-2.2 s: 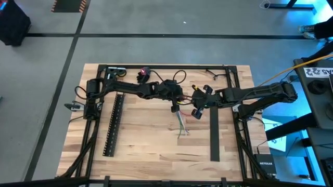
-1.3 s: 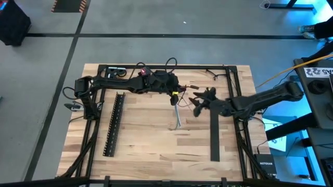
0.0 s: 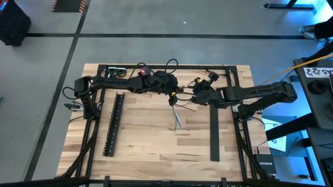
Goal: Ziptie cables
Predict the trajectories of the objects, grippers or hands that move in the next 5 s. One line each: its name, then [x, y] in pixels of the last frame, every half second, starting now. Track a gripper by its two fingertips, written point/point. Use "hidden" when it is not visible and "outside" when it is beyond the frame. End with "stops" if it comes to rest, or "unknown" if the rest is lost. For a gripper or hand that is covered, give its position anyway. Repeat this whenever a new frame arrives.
multicolored wire bundle: [178, 103] [174, 104] [171, 104] [168, 102] [169, 103] stops
black zip tie: [185, 107] [175, 91] [166, 77] [160, 72] [161, 72] [161, 71] [161, 71] [162, 71] [164, 70] stops
robot's left gripper: [183, 91]/[183, 91] [180, 91]/[181, 92] [174, 94]/[175, 96] [168, 92]/[170, 97] [165, 101]/[167, 105] [169, 99]/[169, 103] [171, 101]/[171, 101] [171, 97]/[171, 97] [171, 97]/[171, 97] [171, 97]/[171, 97] [174, 94]/[174, 94]
robot's right gripper: [196, 79]/[196, 79] [193, 102]/[195, 99] [190, 110]/[193, 105] [189, 110]/[192, 105] [189, 109]/[191, 104] [188, 108]/[192, 104] [179, 110]/[183, 106] [171, 103]/[175, 100] [168, 103]/[171, 99] [169, 100]/[170, 98] [171, 102]/[171, 102]

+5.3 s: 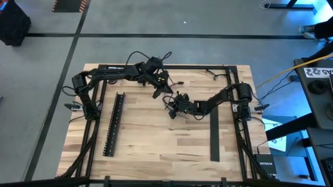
black zip tie: [170, 97] [166, 97] [163, 98] [162, 99] [160, 100] [158, 104] [156, 108] [154, 113] [153, 118] stops
robot's left gripper: [173, 93]/[173, 93] [160, 94]/[159, 96] [169, 104]/[168, 107] [169, 102]/[169, 102] [169, 95]/[169, 95] [166, 91]/[165, 92] [153, 91]/[153, 94] [152, 98]/[152, 102] [152, 98]/[152, 101] [153, 103]/[153, 107] [156, 109]/[158, 113]
robot's right gripper: [170, 104]/[170, 103] [168, 104]/[168, 104] [168, 104]/[168, 104] [167, 103]/[168, 103] [170, 105]/[170, 105] [166, 106]/[168, 104] [164, 107]/[166, 103] [162, 106]/[163, 101] [163, 110]/[164, 105] [168, 112]/[168, 107] [170, 113]/[169, 109]

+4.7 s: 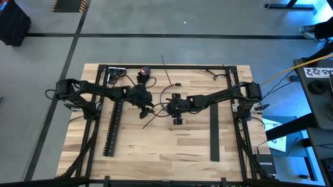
black zip tie: [166, 70] [166, 70] [166, 71] [165, 72] [165, 72] [165, 72] [165, 73] [165, 73] [165, 72] [165, 73] [159, 73]
black zip tie: [153, 118] [153, 118] [151, 113] [148, 112] [148, 112] [146, 114] [145, 116] [149, 119] [148, 121] [148, 123] [156, 125]
robot's left gripper: [154, 107]/[154, 112] [158, 112]/[159, 116] [158, 113]/[158, 113] [158, 111]/[158, 111] [158, 111]/[158, 111] [160, 107]/[160, 107] [148, 89]/[148, 89] [142, 86]/[144, 89] [136, 81]/[139, 86] [128, 89]/[131, 92] [124, 99]/[127, 102]
robot's right gripper: [169, 113]/[169, 108] [170, 111]/[170, 107] [165, 110]/[164, 105] [161, 110]/[161, 106] [161, 110]/[161, 109] [163, 112]/[163, 112] [164, 114]/[164, 114] [163, 108]/[163, 103] [156, 100]/[159, 96] [156, 105]/[160, 101] [159, 107]/[161, 103]

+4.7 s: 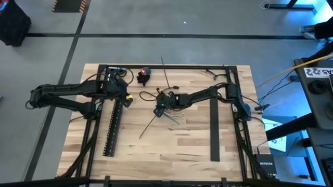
multicolored wire bundle: [165, 105] [162, 100] [162, 98] [169, 100] [175, 102] [179, 103] [179, 105] [177, 105] [176, 106] [174, 108] [168, 110]
black slotted cable duct: [114, 124] [114, 124] [118, 123] [127, 120] [137, 117] [146, 117] stops
black zip tie: [165, 73] [155, 73] [150, 74] [154, 78] [158, 83] [160, 85] [156, 94] [151, 93] [148, 92] [144, 93] [136, 96]
black zip tie: [149, 125] [161, 126] [172, 128] [182, 130] [192, 132] [197, 132] [200, 133] [197, 133] [198, 131] [197, 131] [192, 133]
robot's left gripper: [126, 91]/[130, 94] [121, 105]/[125, 107] [119, 110]/[121, 112] [129, 114]/[129, 114] [143, 118]/[143, 118] [159, 121]/[159, 122] [159, 105]/[158, 111] [162, 98]/[161, 105] [166, 100]/[164, 106] [167, 101]/[166, 107] [152, 99]/[152, 100]
robot's right gripper: [158, 106]/[161, 102] [159, 107]/[160, 106] [160, 107]/[160, 107] [161, 107]/[161, 107] [178, 111]/[178, 111] [181, 110]/[181, 110] [180, 111]/[180, 111] [177, 107]/[177, 107] [175, 106]/[175, 106] [175, 106]/[175, 106] [179, 110]/[179, 110]

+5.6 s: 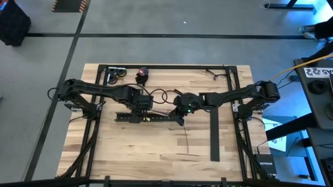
multicolored wire bundle: [161, 113] [155, 115] [151, 116] [151, 118] [152, 119] [155, 121] stops
black slotted cable duct: [147, 117] [145, 117] [143, 117] [139, 116] [140, 117] [145, 118] [146, 119] [148, 119] stops
black zip tie: [126, 99] [118, 99] [116, 98] [120, 96] [125, 95] [132, 97] [134, 98] [135, 98] stops
black zip tie: [186, 136] [179, 137] [172, 138] [166, 139] [166, 140] [170, 144] [171, 145] [172, 144] [172, 144] [170, 143] [168, 141]
robot's left gripper: [139, 107]/[139, 108] [132, 113]/[132, 114] [121, 115]/[120, 116] [122, 114]/[121, 118] [130, 114]/[129, 119] [132, 112]/[129, 119] [136, 112]/[134, 119] [134, 114]/[133, 118] [147, 116]/[146, 120] [149, 120]/[148, 122] [152, 120]/[151, 122]
robot's right gripper: [170, 116]/[170, 116] [163, 117]/[163, 117] [162, 115]/[163, 114] [162, 117]/[164, 113] [162, 117]/[163, 112] [164, 119]/[165, 114] [164, 120]/[165, 115] [164, 120]/[165, 115] [166, 123]/[166, 119] [171, 125]/[171, 123] [171, 124]/[171, 124]

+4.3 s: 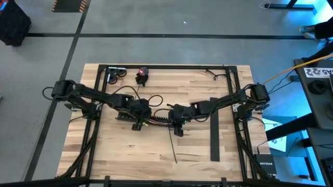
black zip tie: [172, 144] [167, 141] [169, 140] [171, 140] [173, 141] [179, 139] stops
robot's left gripper: [149, 119]/[149, 122] [150, 120]/[149, 122] [153, 119]/[152, 122] [153, 119]/[153, 122] [154, 120]/[154, 122] stops
robot's right gripper: [168, 126]/[168, 123] [173, 124]/[173, 123] [169, 129]/[169, 128] [167, 133]/[171, 131] [170, 132]/[172, 131] [173, 136]/[176, 134] [175, 134]/[175, 134] [177, 133]/[177, 133] [176, 145]/[176, 145] [176, 147]/[178, 144] [179, 129]/[183, 127]

